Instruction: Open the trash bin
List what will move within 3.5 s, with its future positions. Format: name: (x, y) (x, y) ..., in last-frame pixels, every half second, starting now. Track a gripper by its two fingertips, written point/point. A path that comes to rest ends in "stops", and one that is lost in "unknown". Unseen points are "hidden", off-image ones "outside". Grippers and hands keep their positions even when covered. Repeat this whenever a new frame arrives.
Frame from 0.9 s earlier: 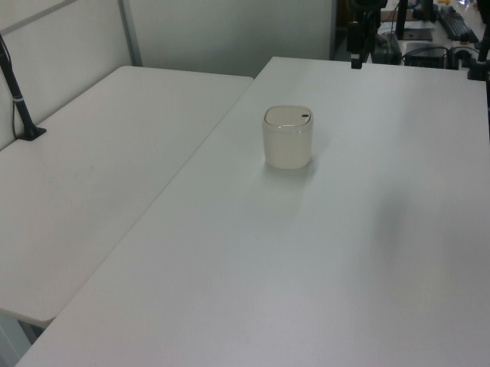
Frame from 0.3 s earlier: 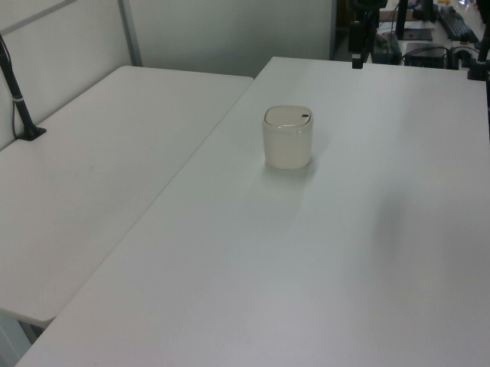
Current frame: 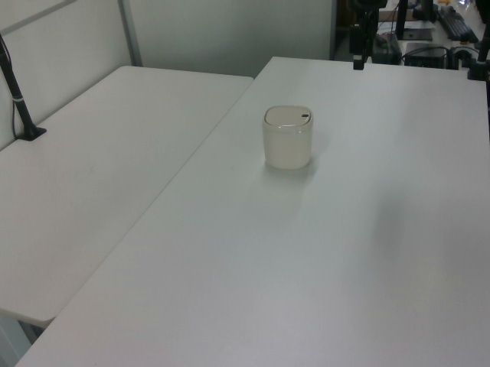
white trash bin lid: (287, 115) (287, 115) (287, 115) (287, 115) (287, 116) (287, 117) (281, 106) (274, 98)
gripper: (367, 56)/(359, 68) (356, 65)/(355, 67) (331, 70)/(330, 72) (306, 93)/(305, 95) (298, 110)/(297, 111) (299, 118)/(298, 119) (307, 109)/(306, 111) (340, 68)/(338, 70)

